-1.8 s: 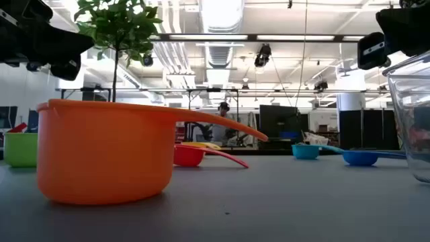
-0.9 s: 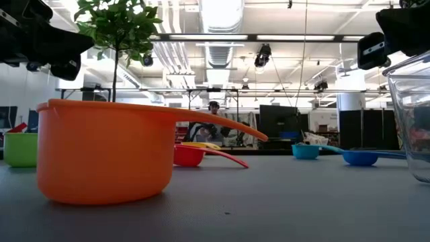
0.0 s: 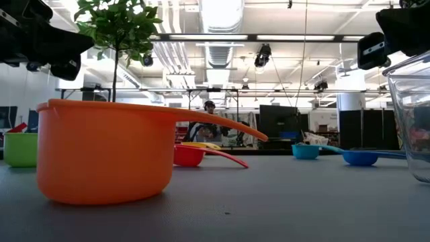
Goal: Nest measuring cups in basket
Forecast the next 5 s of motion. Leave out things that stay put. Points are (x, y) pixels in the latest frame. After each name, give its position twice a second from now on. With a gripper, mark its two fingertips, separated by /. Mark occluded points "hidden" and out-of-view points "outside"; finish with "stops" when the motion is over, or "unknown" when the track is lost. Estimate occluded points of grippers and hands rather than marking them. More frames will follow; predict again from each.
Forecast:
robot's left gripper: (93, 42)/(93, 42) (93, 42)/(93, 42) (93, 42)/(93, 42) (93, 42)/(93, 42) (93, 42)/(93, 42) (93, 42)/(93, 42) (93, 36)/(93, 36) (100, 42)/(100, 42) (110, 45)/(110, 45) (94, 71)/(96, 68) (45, 101)/(64, 92)

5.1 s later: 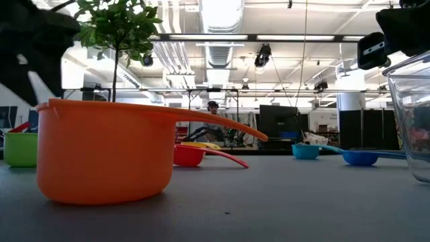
orange measuring cup: (114, 150) (114, 150) (114, 150) (114, 150) (114, 150) (114, 150) (114, 150) (114, 150) (114, 150) (108, 150) (101, 150)
green measuring cup: (28, 149) (28, 149) (28, 149) (25, 145) (41, 110) (67, 58) (105, 28) (184, 5) (116, 20) (107, 44) (99, 69)
robot's left gripper: (34, 106)/(56, 97) outside/(29, 109) outside/(21, 143) outside/(15, 151) (25, 141)/(25, 141) (52, 89)/(52, 89) (85, 59)/(85, 59) (147, 36)/(147, 36) (79, 50)/(79, 50) (58, 92)/(58, 92) (66, 90)/(68, 90)

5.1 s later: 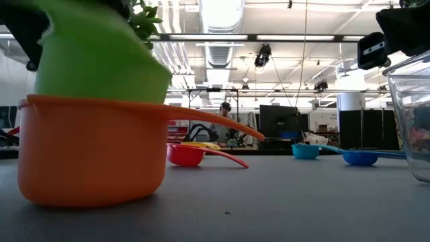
orange measuring cup: (101, 150) (96, 149) (96, 149) (96, 149) (100, 149) (104, 149) (108, 149) (114, 149) (117, 149) stops
green measuring cup: (98, 77) (88, 133) (88, 133) (88, 133) (96, 134) (104, 135) (112, 136) (120, 137) (123, 137) stops
robot's left gripper: (66, 91)/(73, 90) (55, 79)/(93, 70) (149, 23)/outside (113, 76)/(39, 53) (168, 24)/outside (188, 79)/(72, 120) (211, 105)/(168, 132) (207, 118)/(206, 134) (177, 116)/(188, 130) (181, 96)/(199, 102) (181, 72)/(201, 65)

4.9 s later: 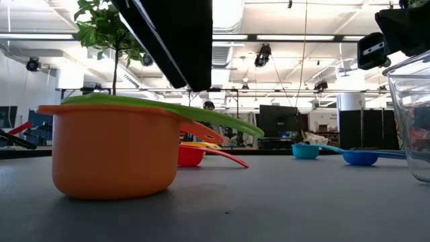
orange measuring cup: (118, 149) (118, 149) (118, 149) (118, 149) (118, 149) (118, 149) (118, 149) (119, 149) (115, 149) (86, 135) (61, 138)
green measuring cup: (124, 137) (124, 137) (124, 137) (124, 137) (124, 137) (124, 137) (124, 137) (124, 137) (120, 137) (95, 127) (71, 129)
robot's left gripper: (181, 85)/(200, 85) (192, 27)/outside (172, 63)/(198, 27) (181, 100)/(213, 63) (169, 116)/(193, 95) (191, 106)/(217, 72) (200, 91)/(223, 51) (197, 121)/(209, 125) (176, 116)/(192, 128) (144, 132)/(161, 127) (144, 139)/(158, 130)

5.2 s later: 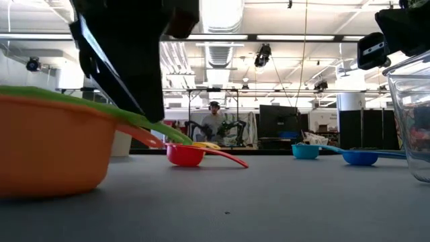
orange measuring cup: (52, 144) (20, 149) stops
green measuring cup: (61, 133) (28, 136) stops
robot's left gripper: (143, 132)/(154, 121) (122, 124)/(127, 112) (132, 84)/(140, 62) (110, 38)/(106, 12) (97, 37)/(93, 22) (109, 14)/(106, 2) outside (107, 15)/(104, 4) (94, 48)/(92, 41) (12, 25)/(6, 18) outside
robot's right gripper: (387, 23)/(386, 23) (386, 23)/(386, 23) (386, 23)/(386, 23) (386, 23)/(386, 23) (387, 23)/(386, 23) (386, 23)/(386, 23) (386, 23)/(386, 23) (386, 23)/(386, 23) (369, 29)/(369, 29) (352, 42)/(352, 42) (352, 42)/(352, 42)

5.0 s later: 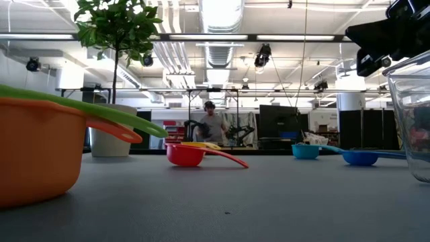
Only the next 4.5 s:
navy measuring cup: hidden hidden hidden hidden (9, 20) (42, 33) (41, 51) (31, 89) (24, 120) (24, 120)
robot's left gripper: outside outside outside outside outside (14, 58)/(14, 58) outside outside outside outside

